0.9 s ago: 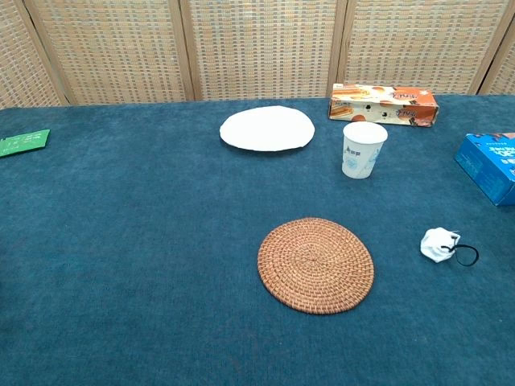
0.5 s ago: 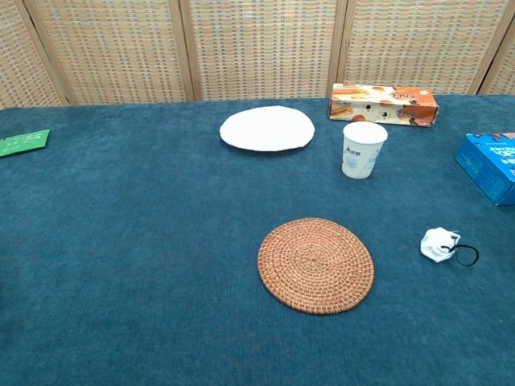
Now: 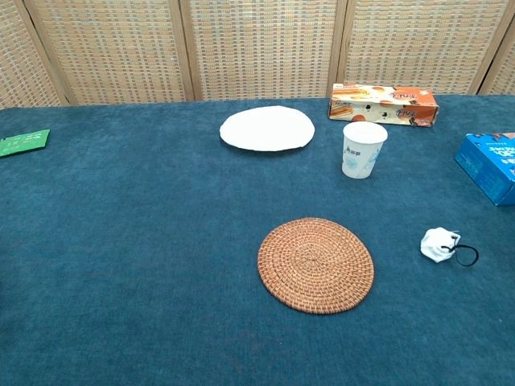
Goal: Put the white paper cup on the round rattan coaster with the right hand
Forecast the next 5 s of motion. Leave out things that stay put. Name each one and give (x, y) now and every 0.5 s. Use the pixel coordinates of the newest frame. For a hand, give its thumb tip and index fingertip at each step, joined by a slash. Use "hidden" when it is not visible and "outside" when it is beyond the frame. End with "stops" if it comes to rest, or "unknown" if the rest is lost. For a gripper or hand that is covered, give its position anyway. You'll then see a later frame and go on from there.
white paper cup: (363, 149) (363, 149) (363, 149) (363, 149) (363, 149) (363, 149) (368, 153) (359, 145) (359, 175) (341, 216) (326, 231)
right robot hand: outside outside (451, 161)/(410, 80) (391, 150)/(354, 84) (374, 150)/(344, 97) (380, 164)/(352, 117) (378, 171)/(360, 134) (371, 163)/(350, 125) (374, 198)/(346, 155) (357, 241)/(327, 195) (344, 257)/(310, 207)

